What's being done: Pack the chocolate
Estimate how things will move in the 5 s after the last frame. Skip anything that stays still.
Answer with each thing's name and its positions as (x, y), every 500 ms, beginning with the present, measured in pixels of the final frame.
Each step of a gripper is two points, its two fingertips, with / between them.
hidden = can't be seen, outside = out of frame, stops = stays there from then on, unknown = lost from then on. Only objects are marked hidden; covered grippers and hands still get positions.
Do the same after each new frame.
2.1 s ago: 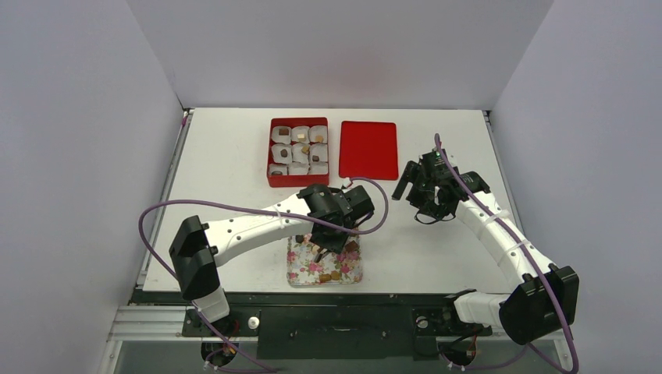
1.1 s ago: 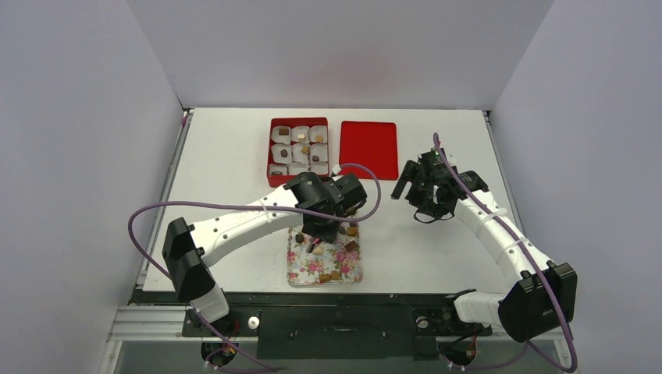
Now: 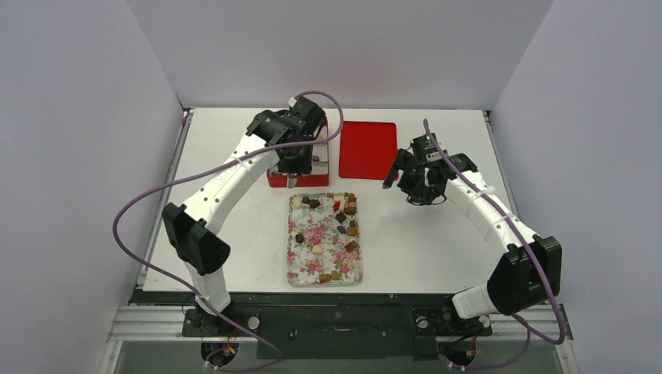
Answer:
metal tongs: (294, 169) (292, 164) (291, 165) (291, 165) (290, 165) (291, 168) (297, 203) (297, 239) (297, 266) (295, 278) (295, 281)
robot's left gripper: (296, 173)/(302, 173) (290, 171)/(297, 172) (290, 173)/(296, 173) (288, 174)/(297, 175) (288, 174)/(298, 175) (290, 168)/(300, 168) (299, 209)/(309, 211) (303, 238)/(313, 241) (302, 265)/(312, 269) (300, 277)/(310, 282) (300, 281)/(310, 286)
robot's right gripper: (385, 187)/(408, 199) (381, 187)/(403, 198) (383, 185)/(405, 196) (383, 185)/(406, 196) (384, 185)/(406, 196) (384, 184)/(406, 195) (386, 189)/(409, 199) (383, 203)/(406, 213) (382, 207)/(405, 217) stops

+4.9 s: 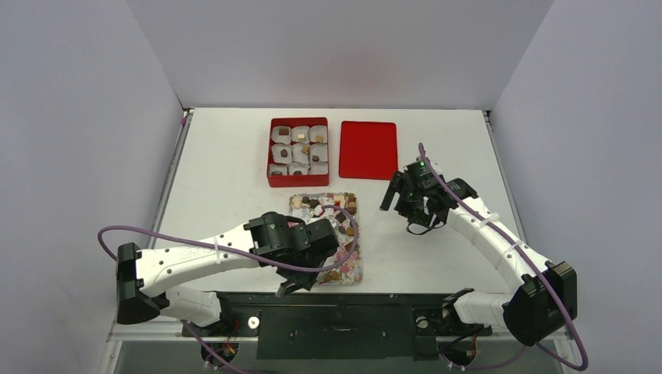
metal tongs: (295, 281) (298, 282) (300, 281) (299, 280) (299, 278) (299, 278) (299, 273) (297, 267) (293, 250) (292, 223) (292, 192)
robot's left gripper: (300, 281)/(310, 286) (301, 282)/(310, 288) (301, 278)/(310, 283) (301, 276)/(310, 281) (301, 276)/(310, 281) (302, 277)/(309, 281) (303, 273)/(309, 276) (304, 268)/(309, 270) (298, 250)/(304, 253) (300, 222)/(306, 223) (299, 189)/(305, 190)

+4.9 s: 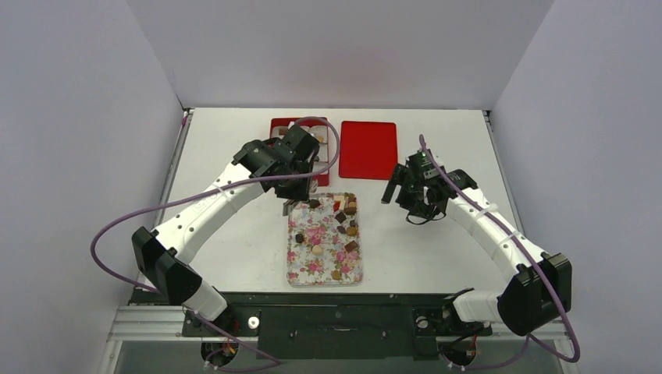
metal tongs: (292, 198) (294, 177) (295, 164) (298, 165) (300, 166) (300, 166) (300, 166) (301, 161) (262, 140) (232, 172) (227, 189)
robot's left gripper: (299, 198)/(305, 198) (300, 171)/(306, 171) (301, 167)/(306, 167) (305, 169)/(310, 169) (305, 174)/(311, 174) (305, 173)/(312, 173) (304, 173)/(313, 174) (306, 163)/(314, 163) (266, 135)/(275, 133) (224, 184)/(232, 180) (224, 196)/(235, 190)
robot's right gripper: (384, 202)/(407, 212) (386, 195)/(409, 206) (388, 195)/(410, 206) (386, 192)/(409, 203) (387, 192)/(409, 203) (387, 192)/(409, 203) (388, 192)/(410, 203) (388, 190)/(410, 201) (387, 184)/(410, 195) stops

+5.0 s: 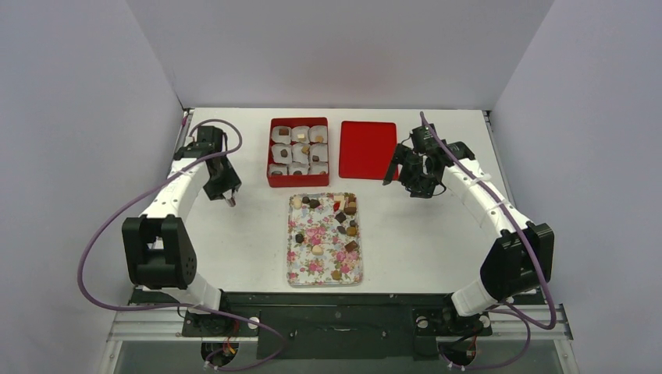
red box lid: (368, 150) (368, 150) (368, 150) (368, 150) (368, 150) (368, 150) (368, 146) (372, 150) (379, 159) (384, 173) (387, 182)
metal tongs: (228, 190) (231, 211) stops
robot's left gripper: (224, 197)/(235, 191) (223, 216)/(238, 208) (219, 221)/(243, 207) (222, 184)/(249, 171) (260, 173)/(290, 166) (263, 178)/(293, 171) (268, 184)/(298, 178) (285, 187)/(314, 182) (308, 173)/(335, 168) (327, 173)/(351, 165) (341, 178)/(362, 169)
robot's right gripper: (385, 184)/(408, 194) (387, 183)/(410, 193) (386, 181)/(409, 191) (382, 162)/(403, 173) (391, 149)/(408, 159) (395, 160)/(407, 166) (392, 164)/(393, 164) (396, 169)/(396, 169) (405, 173)/(405, 173) (408, 194)/(408, 194) (411, 204)/(411, 204)

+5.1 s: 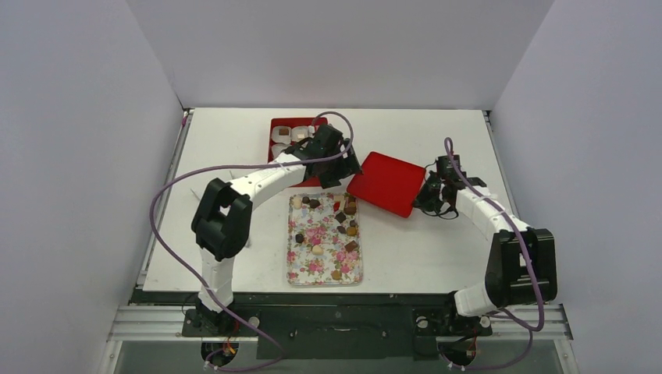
red box lid: (387, 184) (391, 190) (397, 189) (403, 173) (398, 179) (384, 176) (373, 165) (363, 142) (328, 115) (309, 103) (314, 102)
robot's left gripper: (342, 182)/(362, 172) (356, 187)/(367, 180) (369, 182)/(369, 182) (374, 172)/(374, 172) (372, 174)/(372, 174) (358, 177)/(359, 177) (358, 175)/(368, 180) (317, 156)/(353, 167) (243, 121)/(256, 112) (257, 128)/(258, 127) (278, 141)/(279, 140)
robot's right gripper: (413, 204)/(413, 204) (417, 212)/(417, 212) (421, 212)/(422, 212) (417, 171)/(433, 183) (384, 136)/(402, 149) (363, 150)/(382, 160) (366, 156)/(367, 157) (371, 137)/(372, 138) (333, 106)/(334, 107) (321, 98)/(321, 98) (327, 91)/(327, 92)

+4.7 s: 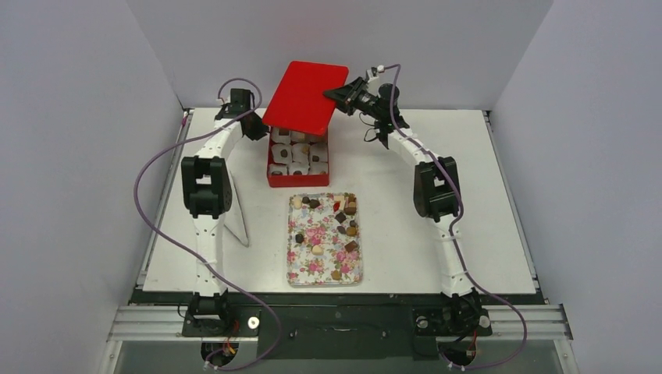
red box lid: (306, 98) (320, 106) (330, 114) (327, 127) (323, 139) (324, 146) (327, 149) (333, 151) (336, 151) (341, 152) (343, 153)
red box with paper cups: (299, 152) (316, 154) (329, 156) (329, 156) (329, 156) (329, 156) (329, 156) (333, 157) (336, 158) (341, 159) (343, 159)
dark chocolate piece: (298, 173) (312, 175) (324, 177) hidden hidden hidden hidden hidden hidden hidden hidden
robot's left gripper: (267, 133)/(268, 132) (290, 147)/(290, 146) (283, 153)/(284, 152) (266, 142)/(267, 141) (279, 139)/(279, 138) (289, 147)/(290, 147) (295, 144)/(295, 144) (301, 144)/(302, 143) (305, 148)/(306, 148) (309, 145)/(309, 145) (313, 146)/(314, 145)
robot's right gripper: (322, 92)/(322, 93) (337, 108)/(336, 109) (348, 107)/(348, 108) (337, 119)/(337, 119) (336, 137)/(336, 137) (338, 139)/(338, 140) (346, 136)/(348, 144) (354, 137)/(359, 146) (361, 138)/(369, 148) (366, 146)/(377, 157) (358, 157)/(370, 165)

